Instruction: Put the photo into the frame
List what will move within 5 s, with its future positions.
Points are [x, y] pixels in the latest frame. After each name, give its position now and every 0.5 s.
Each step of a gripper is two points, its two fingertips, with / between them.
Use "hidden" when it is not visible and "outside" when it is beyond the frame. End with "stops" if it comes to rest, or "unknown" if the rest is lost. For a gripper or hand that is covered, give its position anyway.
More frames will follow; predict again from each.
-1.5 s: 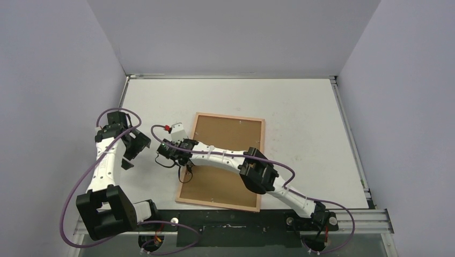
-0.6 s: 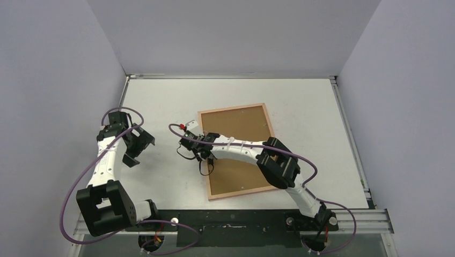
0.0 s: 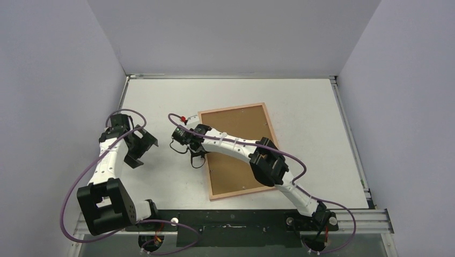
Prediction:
pink picture frame with photo: [238, 150] [238, 148] [238, 147] [238, 146] [237, 141] [237, 136] [236, 131] [235, 128] [225, 116] stops
robot's left gripper: [142, 163]/[157, 146] [144, 162]/[158, 145] [150, 163]/[163, 146] [161, 156]/[172, 142] [185, 148]/[195, 138] [201, 148]/[209, 140] [207, 150]/[212, 144] [207, 140]/[210, 138] [197, 111]/[201, 111] [198, 105]/[202, 107] [209, 108]/[213, 112]
robot's right gripper: [200, 152]/[206, 150] [203, 154]/[209, 152] [203, 154]/[208, 153] [202, 148]/[206, 147] [201, 123]/[205, 123] [202, 121]/[206, 122] [202, 120]/[206, 121] [204, 110]/[213, 114] [244, 72]/[257, 81] [239, 79]/[255, 90] [232, 81]/[246, 93]

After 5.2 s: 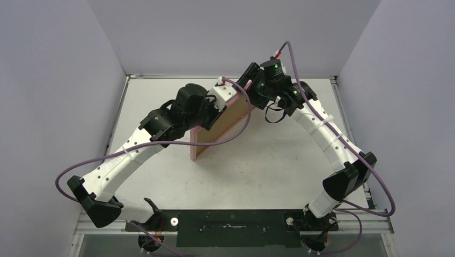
pink picture frame with photo: [223, 117] [226, 119] [230, 122] [233, 125] [234, 128] [234, 131] [234, 133] stops
robot's left gripper: [215, 111]/[219, 115] [217, 114]/[223, 121] [223, 116]/[240, 131] [198, 112]/[218, 114] [180, 129]/[197, 124] [187, 129]/[202, 126] [186, 127]/[200, 123] [178, 118]/[191, 113] [188, 131]/[197, 126] [197, 144]/[204, 141] [183, 142]/[195, 137]
robot's right gripper: [232, 87]/[247, 99] [239, 93]/[245, 99] [248, 105]/[253, 108] [259, 118]/[263, 121] [262, 123]/[266, 127] [262, 128]/[267, 132] [263, 130]/[270, 134] [268, 129]/[281, 135] [268, 132]/[280, 138] [262, 133]/[272, 138] [271, 128]/[285, 134]

